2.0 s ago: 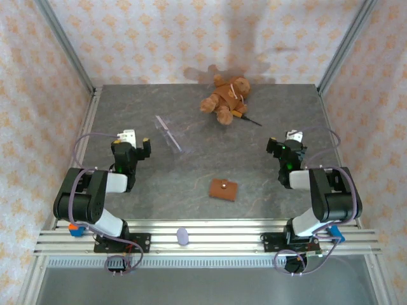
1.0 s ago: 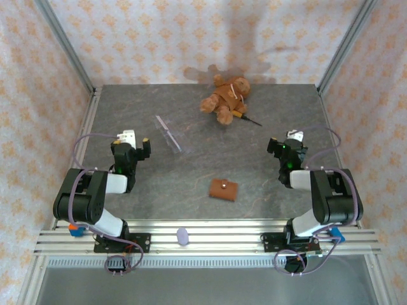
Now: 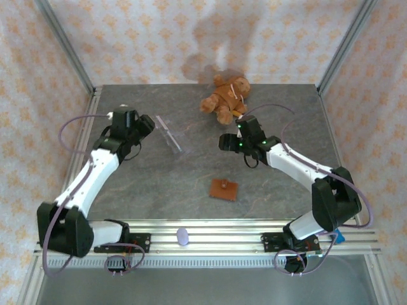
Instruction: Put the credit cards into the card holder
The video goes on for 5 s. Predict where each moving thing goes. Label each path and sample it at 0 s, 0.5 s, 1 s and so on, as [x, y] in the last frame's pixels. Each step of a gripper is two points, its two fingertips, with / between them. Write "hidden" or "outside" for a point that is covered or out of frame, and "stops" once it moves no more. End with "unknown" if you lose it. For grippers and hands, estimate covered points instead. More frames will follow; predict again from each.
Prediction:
clear acrylic card stand: [172, 135] [172, 135] [173, 135] [174, 135] [176, 135] [176, 135] [181, 133] [182, 133] [184, 133] stops
red credit card: [163, 124] [163, 124] [164, 124] [166, 124] [168, 123] [169, 123] [174, 120] [177, 120] [180, 120] stops
robot's left gripper: [139, 130]/[149, 122] [145, 130]/[151, 127] [149, 125]/[155, 122] [153, 124]/[154, 124] [153, 122]/[158, 120] [155, 120]/[159, 118] [164, 116]/[164, 116] [174, 115]/[175, 115] [169, 110]/[177, 110] [145, 126]/[162, 121] [140, 159]/[156, 152]
robot's right gripper: [223, 142]/[238, 143] [231, 142]/[248, 142] [234, 145]/[252, 146] [236, 145]/[253, 146] [237, 144]/[254, 145] [236, 145]/[253, 146] [237, 145]/[251, 146] [235, 148]/[248, 148] [228, 168]/[243, 168] [224, 193]/[238, 193] [200, 199]/[212, 201]

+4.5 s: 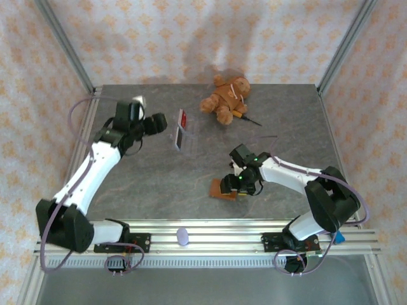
brown leather card holder: [223, 189] [219, 188] [215, 187] [211, 186] [207, 186] [203, 186] [204, 183] [203, 183] [204, 183] [209, 182] [209, 183]
robot's left gripper: [146, 125]/[163, 120] [140, 159]/[155, 152] [154, 169]/[168, 163] [182, 178]/[195, 176] [186, 182]/[197, 180] [194, 181]/[201, 178] [197, 175]/[197, 175] [196, 175]/[196, 175] [198, 175]/[198, 175] [196, 174]/[198, 174] [195, 172]/[203, 171]
robot's right gripper: [224, 192]/[238, 193] [201, 199]/[213, 202] [212, 187]/[225, 186] [213, 190]/[224, 190] [210, 187]/[221, 187] [206, 185]/[215, 186] [205, 185]/[215, 186] [205, 182]/[213, 181] [208, 182]/[208, 182] [224, 177]/[224, 177] [219, 173]/[219, 173]

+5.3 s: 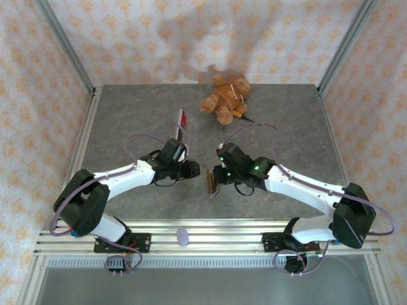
brown leather card holder: [212, 182] [205, 184] [204, 186] [206, 187] [208, 187] [210, 187] [212, 187] [211, 187] [209, 187] stops
robot's left gripper: [191, 174]/[199, 172] [187, 174]/[194, 171] [187, 177]/[194, 174] [187, 177]/[194, 174] [186, 178]/[192, 176] [188, 177]/[194, 174] [183, 180]/[189, 178] [185, 172]/[191, 170] [196, 179]/[198, 178] stops
robot's right gripper: [216, 175]/[216, 175] [212, 176]/[212, 176] [208, 177]/[208, 177] [220, 179]/[224, 179] [217, 178]/[227, 177] [220, 180]/[228, 179] [222, 181]/[227, 180] [224, 181]/[226, 181] [227, 178]/[228, 178] [228, 177]/[230, 177] [227, 173]/[234, 172]

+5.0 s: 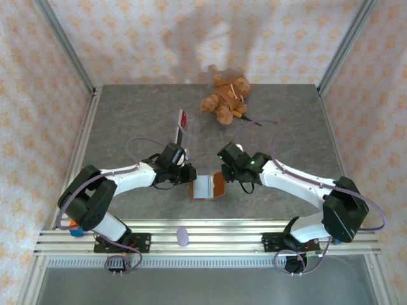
robot's left gripper: [194, 177]/[196, 176] [192, 173]/[195, 172] [192, 172]/[196, 171] [201, 181]/[203, 180] [197, 180]/[200, 180] [196, 180]/[199, 180] [197, 185]/[199, 185] [197, 179]/[200, 179] [190, 172]/[194, 172] [180, 154]/[186, 153] [165, 122]/[187, 123]
robot's right gripper: [227, 173]/[234, 172] [225, 169]/[236, 168] [216, 186]/[229, 184] [231, 186]/[235, 186] [222, 173]/[233, 172] [204, 183]/[215, 183] [217, 190]/[227, 190] [216, 189]/[226, 191] [215, 182]/[224, 185] [203, 161]/[214, 163] [212, 146]/[234, 149]

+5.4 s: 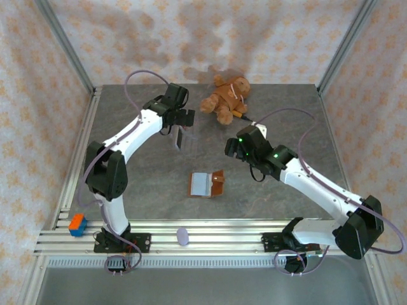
robot's left gripper: [165, 114]/[187, 117] [166, 114]/[187, 119] [163, 113]/[183, 118] [161, 108]/[180, 115] [167, 106]/[182, 113] [167, 112]/[183, 119] [166, 112]/[179, 119] [167, 113]/[177, 118] [170, 113]/[175, 116] [173, 114]/[175, 115] [176, 113]/[177, 113]

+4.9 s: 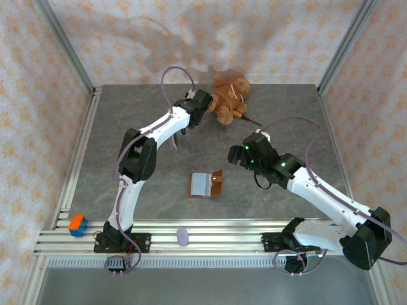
red credit card: hidden hidden hidden [220, 124] [222, 124] [221, 126] [218, 138] [207, 182] [208, 183] [214, 185] [216, 186]
robot's left gripper: [175, 113]/[175, 114] [181, 108]/[181, 108] [200, 114]/[200, 114] [215, 119]/[215, 119] [215, 120]/[215, 120] [215, 124]/[215, 124] [202, 127]/[206, 123] [188, 169]/[193, 168] [193, 181]/[196, 181] stops
robot's right gripper: [234, 153]/[255, 159] [234, 153]/[255, 159] [221, 152]/[240, 156] [224, 142]/[232, 146] [227, 131]/[228, 136] [225, 128]/[225, 131] [222, 139]/[222, 139] [210, 180]/[210, 180] [210, 181]/[210, 181] [217, 183]/[217, 183] [217, 185]/[217, 185]

